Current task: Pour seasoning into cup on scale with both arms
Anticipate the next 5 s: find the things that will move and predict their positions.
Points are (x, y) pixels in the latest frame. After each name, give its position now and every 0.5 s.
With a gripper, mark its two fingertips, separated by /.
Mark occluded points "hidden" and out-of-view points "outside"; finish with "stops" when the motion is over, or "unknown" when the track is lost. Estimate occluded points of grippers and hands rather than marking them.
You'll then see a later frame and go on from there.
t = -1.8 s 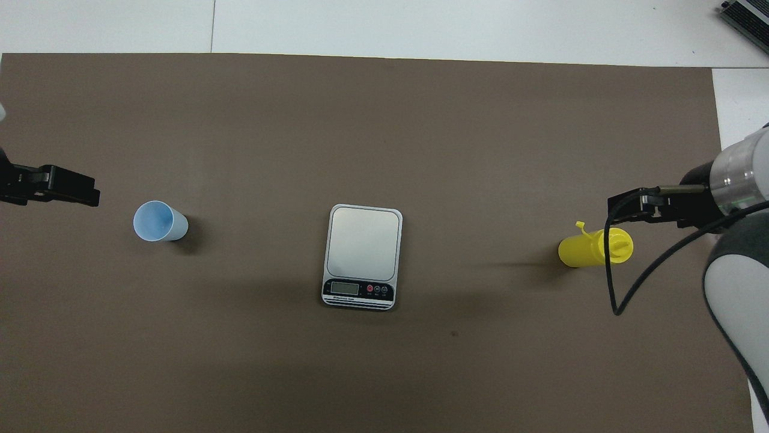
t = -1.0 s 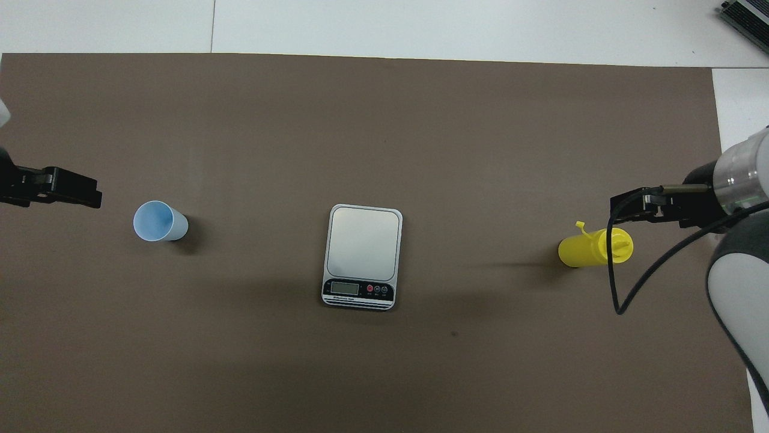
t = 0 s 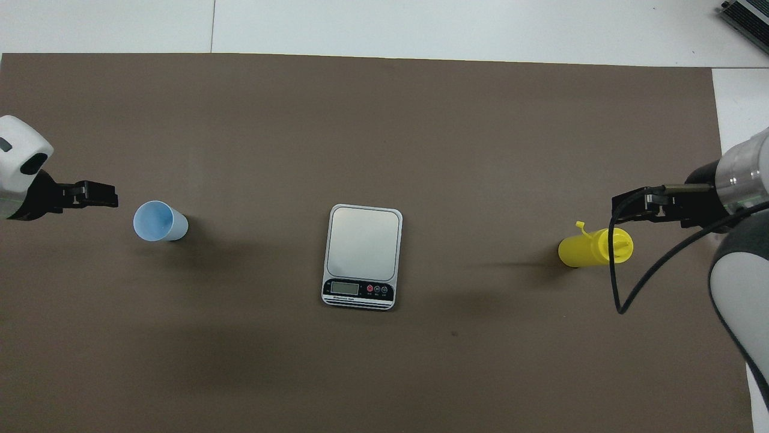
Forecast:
blue plastic cup: (160, 221) (160, 221) (160, 221) (160, 218) (141, 200) (134, 185) (273, 200) (345, 218) (354, 221) stops
robot's left gripper: (111, 199)/(58, 206) (138, 212)/(92, 221) (153, 215)/(110, 227) (152, 220)/(139, 224) (126, 207)/(125, 207) (135, 183)/(133, 184) (267, 203)/(265, 203) (330, 220)/(328, 220) (338, 221)/(336, 221) (339, 221)/(336, 222) (342, 205)/(300, 214)
robot's right gripper: (681, 220)/(617, 216) (681, 220)/(617, 216) (681, 220)/(617, 216) (681, 220)/(617, 216) (681, 220)/(617, 216) (681, 220)/(617, 216) (682, 220)/(617, 216) (697, 214)/(633, 206) (700, 226)/(644, 193) (702, 246)/(664, 200) (667, 251)/(638, 207)

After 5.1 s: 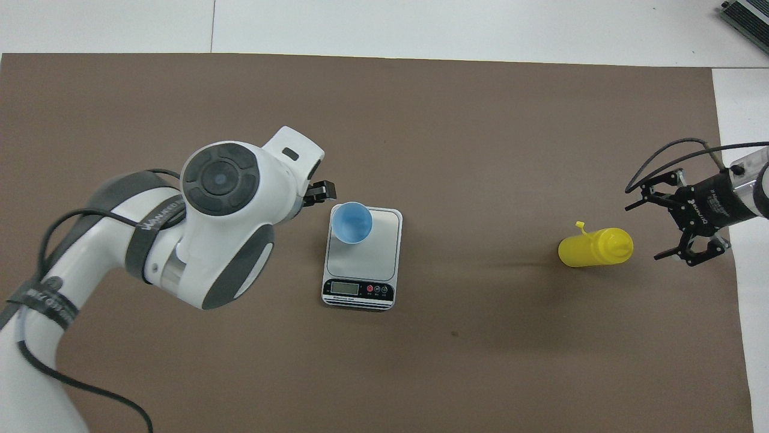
yellow squeeze bottle: (595, 248) (595, 248) (594, 248) (590, 247) (575, 233) (537, 204) (502, 187) (469, 176) (441, 160) (425, 148) (423, 144)
robot's left gripper: (319, 195)/(271, 205) (222, 190)/(165, 195) (124, 192)/(57, 185) (103, 194)/(37, 191) (91, 186)/(24, 185) (97, 191)/(31, 189) stops
robot's right gripper: (656, 254)/(628, 210) (626, 261)/(607, 218) (596, 269)/(582, 226) (582, 263)/(573, 229) (572, 252)/(564, 223) (537, 221)/(533, 195) (502, 206)/(499, 180) (483, 187)/(480, 160) (449, 164)/(441, 137) (424, 162)/(414, 138) (432, 152)/(417, 129)

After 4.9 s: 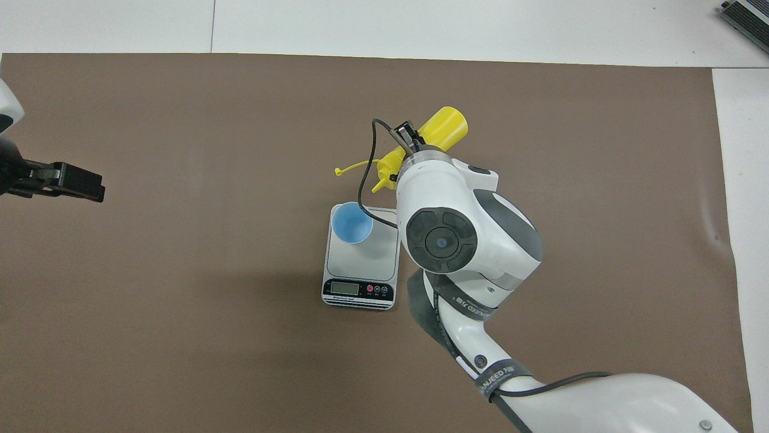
yellow squeeze bottle: (423, 144) (424, 143) (416, 146) (402, 151) (397, 150) (392, 150) (388, 147) (383, 151) (380, 159) (386, 164) (407, 170)
robot's right gripper: (428, 156)/(413, 134) (437, 147)/(421, 125) (418, 158)/(399, 140) (407, 157)/(387, 140) (406, 155)/(384, 139) (398, 160)/(375, 146) (394, 158)/(370, 145) (392, 158)/(374, 137) (385, 178)/(378, 150) (397, 187)/(397, 157) (432, 188)/(434, 160)

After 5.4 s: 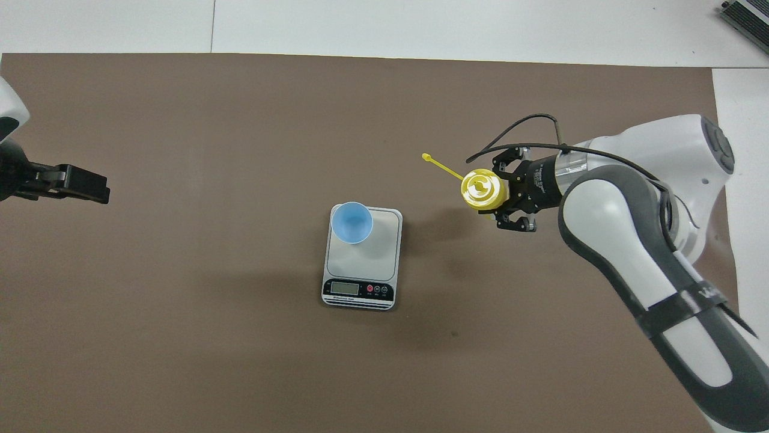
yellow squeeze bottle: (485, 190) (534, 218) (563, 236) (560, 240) (566, 238) stops
robot's right gripper: (481, 211)/(480, 185) (523, 235)/(520, 210) (554, 251)/(549, 226) (559, 261)/(550, 220) (587, 266)/(574, 222) (632, 258)/(607, 216) (629, 250)/(586, 219) (628, 227)/(574, 209) (672, 207)/(611, 194) (705, 206)/(641, 196) (691, 215)/(628, 207)

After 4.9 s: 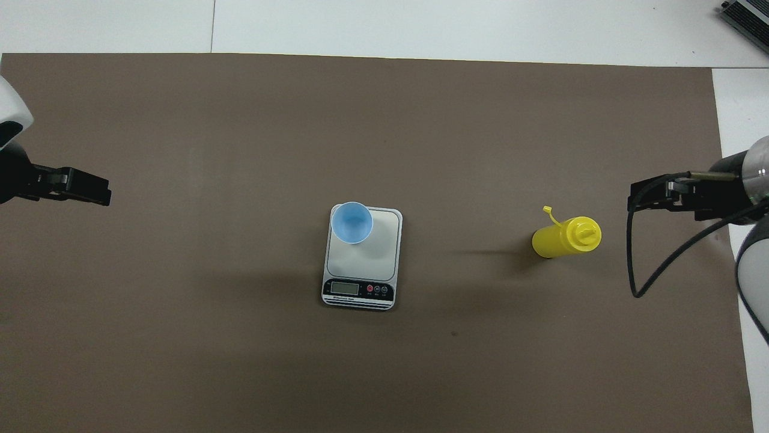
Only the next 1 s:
robot's right gripper: (696, 212)/(632, 205) (669, 216)/(607, 212) (669, 217)/(607, 213)

